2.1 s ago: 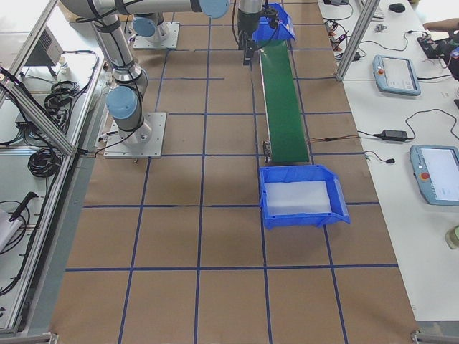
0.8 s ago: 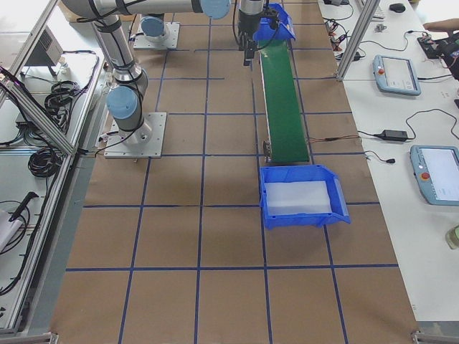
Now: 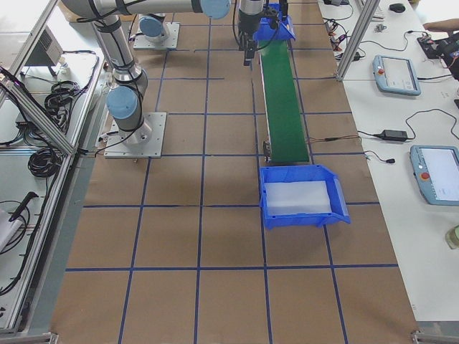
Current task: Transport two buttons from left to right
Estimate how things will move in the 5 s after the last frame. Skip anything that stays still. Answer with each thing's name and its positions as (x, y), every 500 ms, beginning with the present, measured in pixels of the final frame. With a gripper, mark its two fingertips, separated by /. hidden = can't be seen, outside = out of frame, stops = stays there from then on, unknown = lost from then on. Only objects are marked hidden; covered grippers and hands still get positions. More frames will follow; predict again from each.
robot's left gripper: (280, 12)/(283, 21) (283, 15)/(285, 24) (285, 18)/(287, 26) (286, 22)/(288, 29) (286, 24)/(288, 29) (286, 25)/(287, 30) (286, 25)/(287, 29) (285, 14)/(286, 18) outside (278, 9)/(280, 13) (279, 31)/(281, 35)

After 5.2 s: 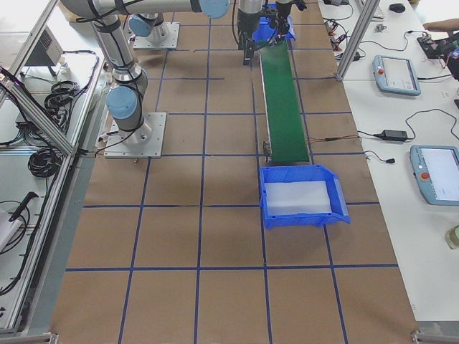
yellow-capped push button: (280, 40) (280, 47) (280, 53) (281, 55) (282, 56) (282, 58) (282, 60) (282, 62) (283, 64) stops
robot's left gripper: (279, 35)/(282, 40) (279, 32)/(284, 40) (284, 13)/(288, 23) (284, 2)/(285, 11) (285, 10)/(284, 18) (284, 16)/(283, 24) (283, 18)/(282, 26) (280, 21)/(279, 29) (280, 22)/(279, 29) (282, 21)/(281, 24) (283, 17)/(282, 19)
robot's right gripper: (241, 51)/(246, 65) (241, 51)/(245, 65) (241, 52)/(245, 66) (241, 52)/(245, 66) (243, 52)/(244, 66) (243, 52)/(243, 66) (243, 49)/(243, 64) (242, 49)/(243, 63) (248, 50)/(249, 65) (259, 53)/(263, 67) (267, 59)/(270, 72)

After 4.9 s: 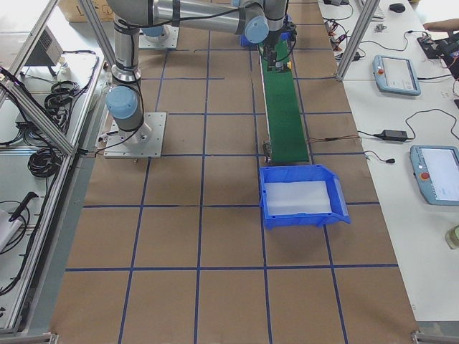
yellow-capped push button: (283, 67) (284, 68) (284, 70) (284, 71) (285, 73) (285, 75) (286, 77) (286, 78) (287, 87) (288, 97) (286, 116)
robot's left gripper: (283, 17)/(283, 19) (281, 17)/(280, 23) (280, 17)/(277, 25) (282, 18)/(275, 25) (281, 20)/(273, 27) (279, 22)/(272, 29) (278, 23)/(275, 26) (279, 14)/(276, 18) (278, 4)/(276, 8) (278, 7)/(278, 12) (279, 29)/(280, 34)
robot's right gripper: (265, 58)/(269, 71) (273, 60)/(273, 73) (275, 61)/(275, 73) (276, 63)/(276, 75) (279, 66)/(279, 77) (280, 69)/(280, 79) (281, 72)/(281, 80) (282, 74)/(283, 79) (287, 77)/(288, 83) (287, 88)/(288, 95) (283, 109)/(284, 116)

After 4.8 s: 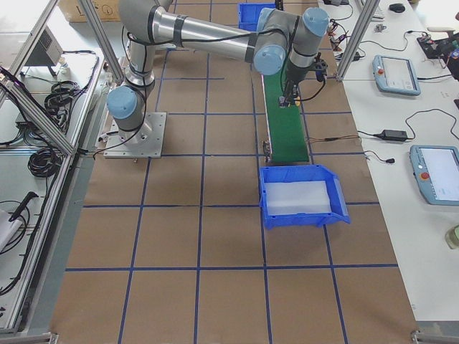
yellow-capped push button: (289, 102) (283, 131) (282, 157) (286, 179) (289, 189) (290, 195) (290, 199) stops
red-capped push button: hidden (282, 44) (282, 46) (281, 49) (282, 51) (282, 53) (283, 55) (283, 57) (283, 58) stops
robot's left gripper: (278, 17)/(279, 22) (281, 39)/(282, 43) (282, 36)/(285, 44) (280, 14)/(283, 24) outside outside outside outside outside stops
robot's right gripper: (285, 98)/(286, 105) (279, 126)/(278, 134) (272, 155)/(272, 164) (283, 176)/(284, 185) (289, 186)/(290, 195) (288, 190)/(289, 199) (288, 195)/(289, 204) (285, 195)/(286, 203) (285, 194)/(286, 203) (285, 192)/(287, 205) (290, 177)/(293, 193)

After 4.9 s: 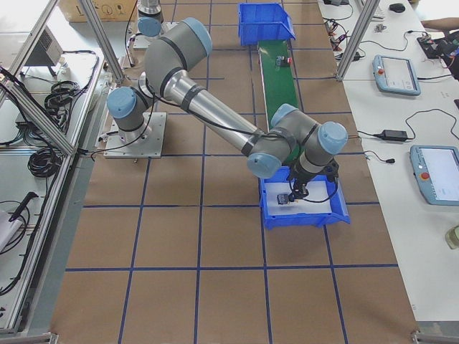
red-capped push button: (283, 62) hidden hidden hidden (285, 69) (285, 71) (285, 72) (286, 74) (286, 77) (286, 78) (287, 80)
robot's right gripper: (289, 182)/(292, 197) (300, 149)/(305, 165) (305, 112)/(311, 124) (300, 84)/(302, 95) (292, 69)/(290, 79) (285, 61)/(281, 71) (281, 64)/(277, 73) (282, 65)/(278, 75) (283, 68)/(280, 78) (282, 70)/(280, 79) (279, 74)/(278, 82)

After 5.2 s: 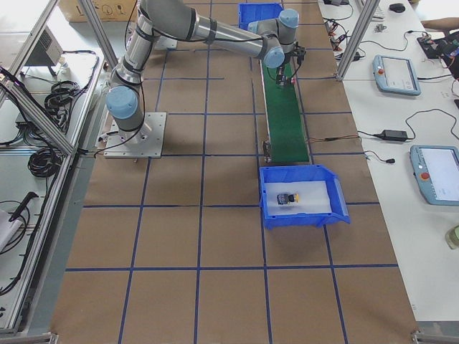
red-capped push button: (287, 81) (291, 83) (295, 96) (299, 116) (303, 136) (309, 154) (314, 170) (317, 184) (321, 190) (323, 194) (321, 195)
robot's right gripper: (279, 76)/(278, 83) (281, 79)/(281, 83) (291, 95)/(292, 100) (295, 121)/(296, 126) (293, 136)/(294, 142) (294, 152)/(296, 159) (302, 169)/(304, 176) (305, 183)/(307, 190) (310, 192)/(312, 199) stops

